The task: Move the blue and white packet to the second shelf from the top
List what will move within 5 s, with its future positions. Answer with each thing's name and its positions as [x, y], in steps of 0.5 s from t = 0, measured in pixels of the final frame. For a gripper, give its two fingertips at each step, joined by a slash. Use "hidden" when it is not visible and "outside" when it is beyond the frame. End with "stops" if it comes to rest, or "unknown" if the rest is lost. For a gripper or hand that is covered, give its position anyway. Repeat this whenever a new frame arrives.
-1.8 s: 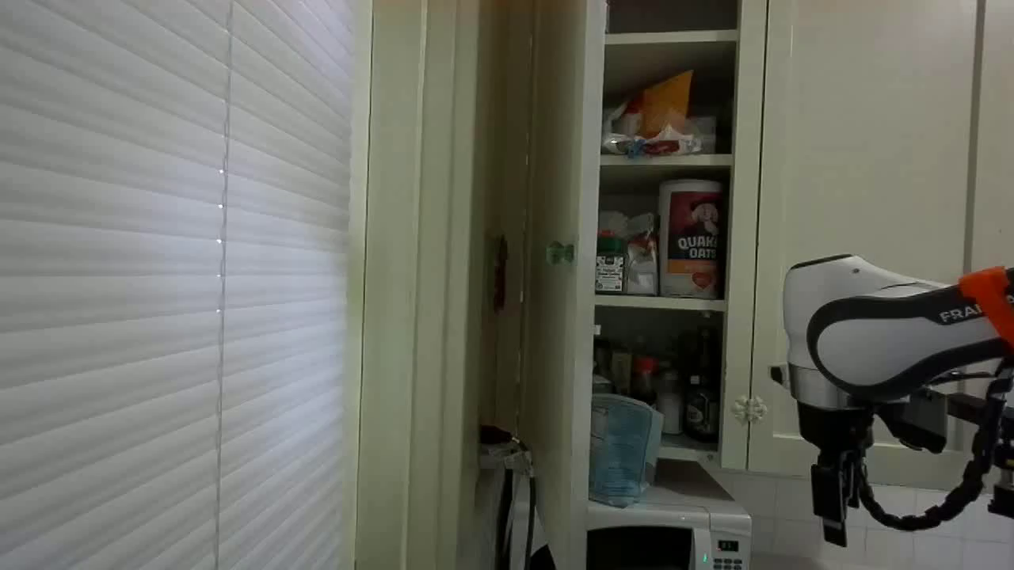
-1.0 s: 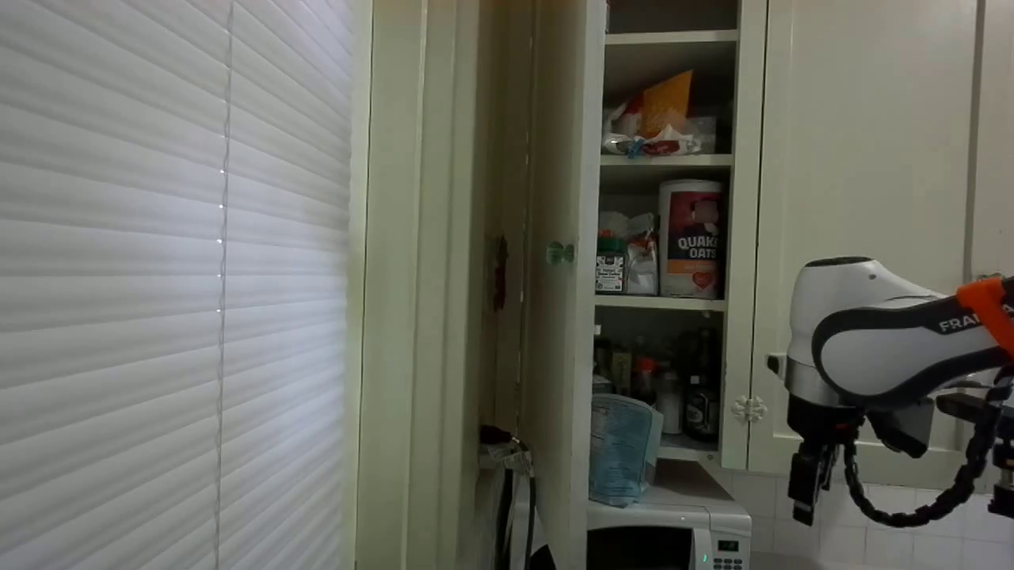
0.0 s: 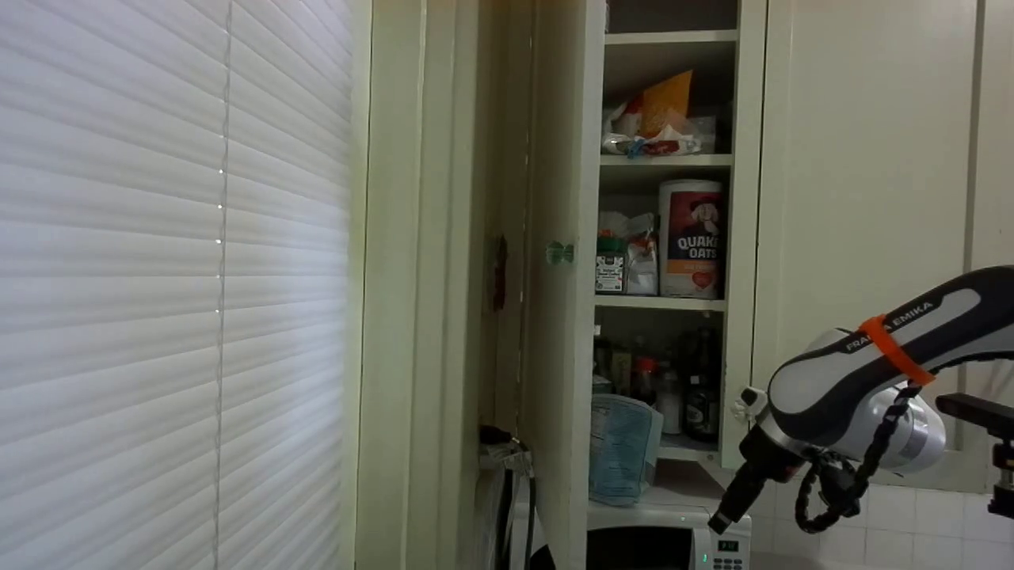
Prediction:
blue and white packet: [621, 450] [621, 450] [621, 450] [621, 450] [621, 450] [621, 450] [621, 450] [621, 450] [621, 449] [614, 440] [617, 428]
gripper: [727, 503]/[715, 528] [720, 490]/[707, 514] [705, 468]/[692, 492] [689, 467]/[677, 493] [676, 465]/[663, 489] [661, 464]/[651, 486] [650, 473]/[641, 489] [644, 469]/[636, 483] [637, 474]/[635, 477] [628, 474]/[628, 474] [632, 462]/[632, 462]

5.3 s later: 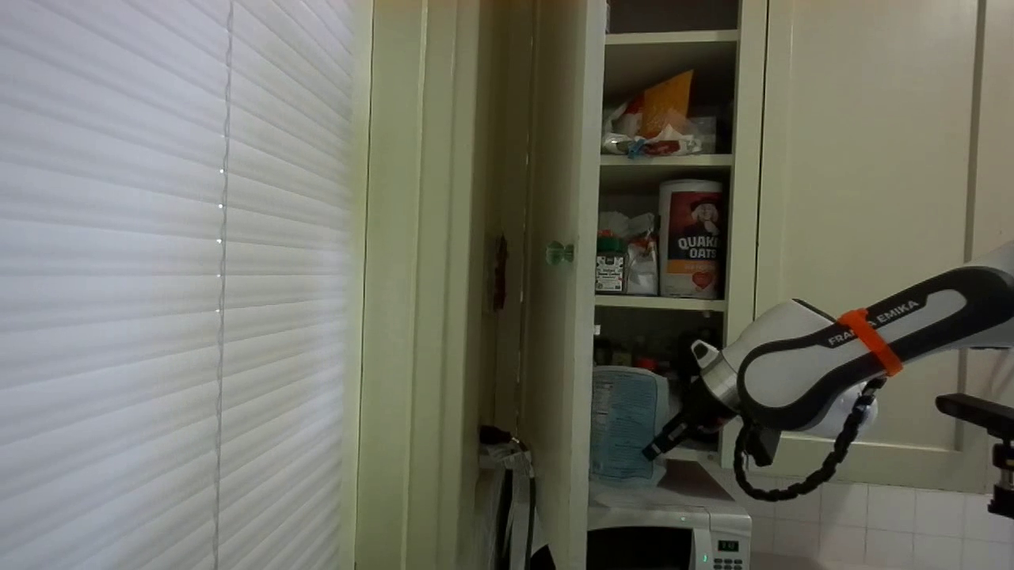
blue and white packet: [626, 424] [643, 376] [663, 315] [679, 240] [674, 179] [664, 151] [654, 122] [634, 106] [607, 99] [592, 100] [584, 103]
crumpled clear plastic bag: [648, 141] [648, 141] [648, 141] [648, 141] [648, 141] [648, 141] [648, 141] [646, 140] [642, 139] [634, 138] [627, 138]
gripper: [647, 455]/[647, 456] [675, 410]/[674, 411] [685, 350]/[685, 350] [700, 272]/[700, 273] [686, 207]/[686, 207] [667, 147]/[667, 147] [664, 143]/[663, 144] [656, 140]/[655, 140] [617, 127]/[617, 127] [606, 123]/[606, 124] [605, 127]/[604, 127]

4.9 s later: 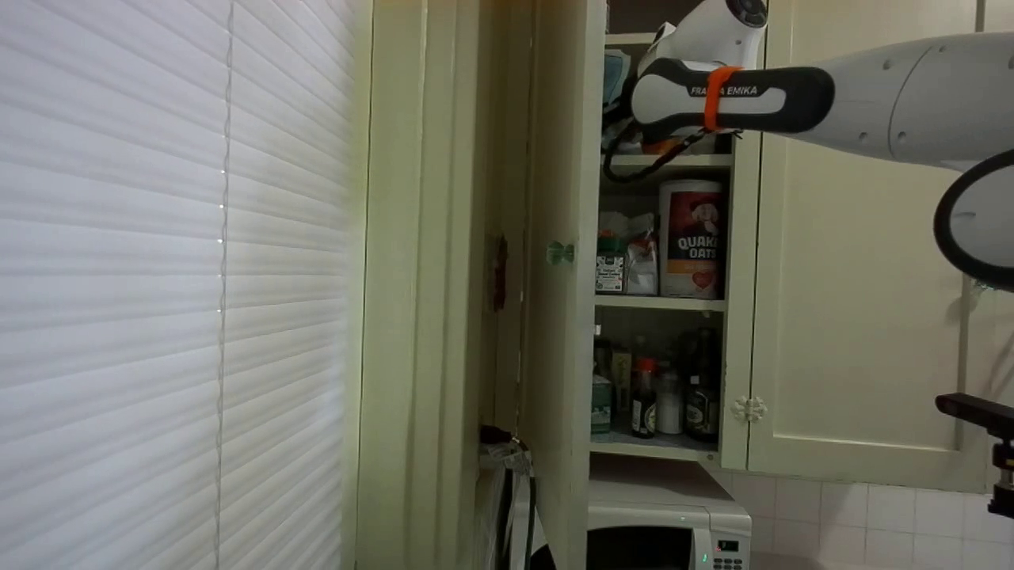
gripper: [604, 127]/[604, 127] [602, 129]/[602, 129] [600, 133]/[599, 133] [602, 135]/[596, 137] [615, 117]/[589, 124] [625, 107]/[590, 116] [639, 78]/[602, 88] [685, 100]/[647, 107] [751, 132]/[709, 129] [774, 176]/[734, 169] [776, 265]/[740, 252]

